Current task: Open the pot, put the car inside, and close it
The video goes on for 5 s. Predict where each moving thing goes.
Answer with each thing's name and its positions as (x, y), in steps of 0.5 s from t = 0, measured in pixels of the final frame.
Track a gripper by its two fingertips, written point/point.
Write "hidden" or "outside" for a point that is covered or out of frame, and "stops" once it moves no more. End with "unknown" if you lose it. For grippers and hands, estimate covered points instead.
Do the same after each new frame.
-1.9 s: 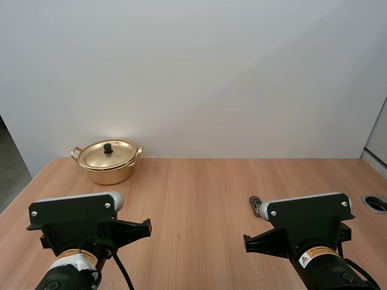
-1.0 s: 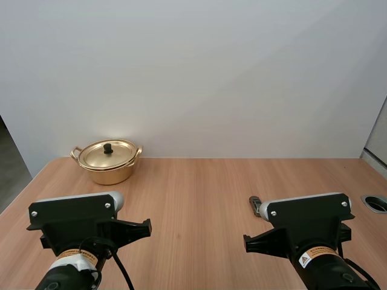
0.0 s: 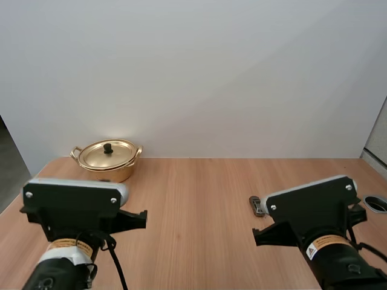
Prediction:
robot's left gripper: (104, 183)/(104, 183) (47, 117)/(47, 117) (40, 90)/(40, 90) (33, 42)/(33, 42) (85, 81)/(85, 81) (96, 102)/(102, 106) (77, 114)/(104, 117) (84, 127)/(108, 129) (95, 137)/(117, 139) (98, 144)/(118, 147) (101, 147)/(116, 149)
robot's right gripper: (292, 201)/(292, 201) (332, 117)/(332, 117) (331, 134)/(331, 134) (308, 171)/(308, 171) (307, 177)/(307, 177) (305, 176)/(305, 176) (310, 186)/(310, 186) (306, 201)/(306, 201) (309, 204)/(309, 204) stops

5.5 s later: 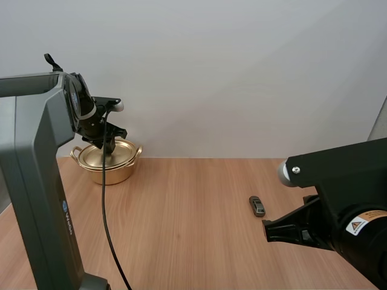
gold pot lid with black knob: (108, 154) (105, 134) (91, 98) (83, 34) (83, 0) (85, 0) (85, 0) (85, 0) (87, 0) (88, 0) hidden
dark gray toy car: (257, 206) (257, 206) (257, 206) (257, 206) (257, 206) (257, 206) (257, 206) (257, 206) (257, 206) (246, 157) (174, 127)
robot's left gripper: (103, 147)/(115, 148) (105, 139)/(113, 140) (87, 87)/(97, 87) (69, 13)/(85, 15) outside outside outside outside outside outside outside
robot's right gripper: (310, 203)/(310, 203) (310, 203)/(310, 203) (313, 179)/(313, 179) (292, 164)/(292, 164) (270, 170)/(298, 165) (251, 187)/(273, 185) (252, 198)/(271, 195) (247, 205)/(263, 203) (251, 210)/(260, 208) (240, 158)/(248, 157) (175, 109)/(182, 108)

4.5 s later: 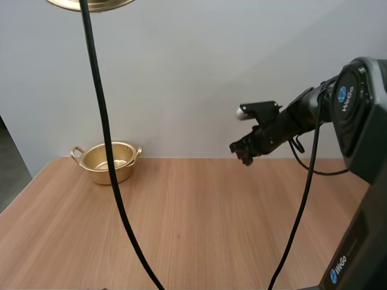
gold pot lid with black knob: (88, 0) hidden hidden hidden hidden hidden (59, 37) (86, 109) (97, 127) (105, 140) (107, 148)
dark gray toy car: (246, 157) (174, 127) (118, 135) (110, 162) hidden hidden hidden hidden hidden hidden hidden
robot's left gripper: outside outside outside outside outside outside (47, 14)/(66, 18) (79, 99)/(91, 99) (88, 125)/(98, 125) (100, 128)/(109, 129) (103, 141)/(112, 141)
robot's right gripper: (240, 158)/(248, 157) (175, 109)/(182, 108) (89, 137)/(97, 133) (100, 155)/(106, 150) (103, 157)/(110, 152) (117, 149)/(119, 147) (159, 94)/(159, 94) (250, 21)/(250, 21) outside outside outside

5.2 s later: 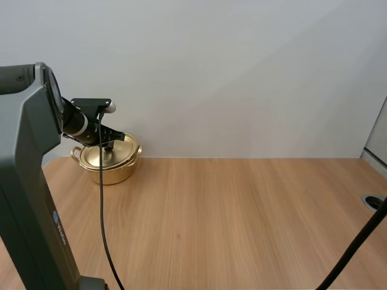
robot's left gripper: (104, 144)/(113, 144) (104, 144)/(112, 145) (104, 144)/(113, 144) (97, 140)/(119, 141) (96, 101)/(121, 101) (92, 57)/(124, 57) (96, 65)/(135, 66) (100, 40)/(152, 48) (99, 64)/(151, 70) (100, 192)/(140, 193) (93, 184)/(133, 187)
robot's right gripper: outside outside outside outside outside outside (269, 34)/(269, 34) (284, 16)/(284, 16) (309, 51)/(309, 51) (276, 141)/(276, 141) (296, 155)/(296, 155)

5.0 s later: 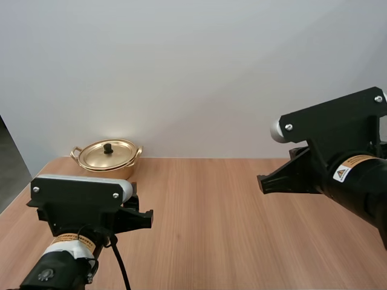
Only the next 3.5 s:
robot's left gripper: (93, 184)/(133, 187) (98, 206)/(135, 206) (97, 203)/(134, 202) (112, 203)/(119, 203) (115, 202)/(115, 202) stops
robot's right gripper: (296, 155)/(296, 155) (302, 168)/(302, 168) (299, 169)/(299, 169) (301, 166)/(301, 166) (303, 167)/(303, 167) (286, 190)/(286, 190) (278, 208)/(278, 208) (279, 215)/(279, 215)

